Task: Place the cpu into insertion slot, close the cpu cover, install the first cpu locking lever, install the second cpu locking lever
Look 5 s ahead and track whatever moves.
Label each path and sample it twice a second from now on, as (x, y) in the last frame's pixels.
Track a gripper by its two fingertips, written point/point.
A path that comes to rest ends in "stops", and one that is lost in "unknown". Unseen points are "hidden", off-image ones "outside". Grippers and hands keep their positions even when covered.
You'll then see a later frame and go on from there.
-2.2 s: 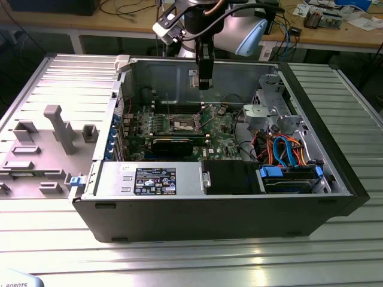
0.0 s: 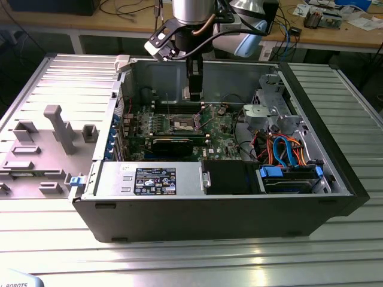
silver CPU chip: (194, 93) (194, 93) (194, 93) (194, 94) (194, 94) (193, 97) (193, 101) (192, 104) stops
gripper: (195, 100)/(194, 88) (195, 100)/(194, 88) (195, 100)/(194, 88) (195, 100)/(193, 88) (195, 100)/(193, 88) (194, 102)/(193, 91) (194, 106)/(192, 94) (193, 109)/(192, 98) stops

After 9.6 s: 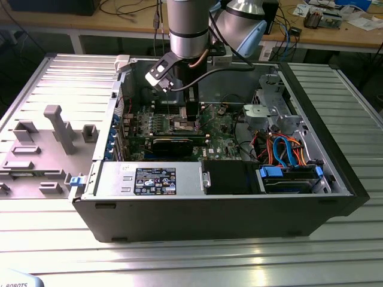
silver CPU chip: (190, 113) (190, 114) (188, 116) (187, 117) (186, 119) (184, 121) stops
gripper: (191, 119)/(190, 108) (191, 119)/(190, 108) (191, 122)/(190, 110) (189, 122)/(188, 111) (187, 124)/(186, 112) (186, 125)/(185, 114) stops

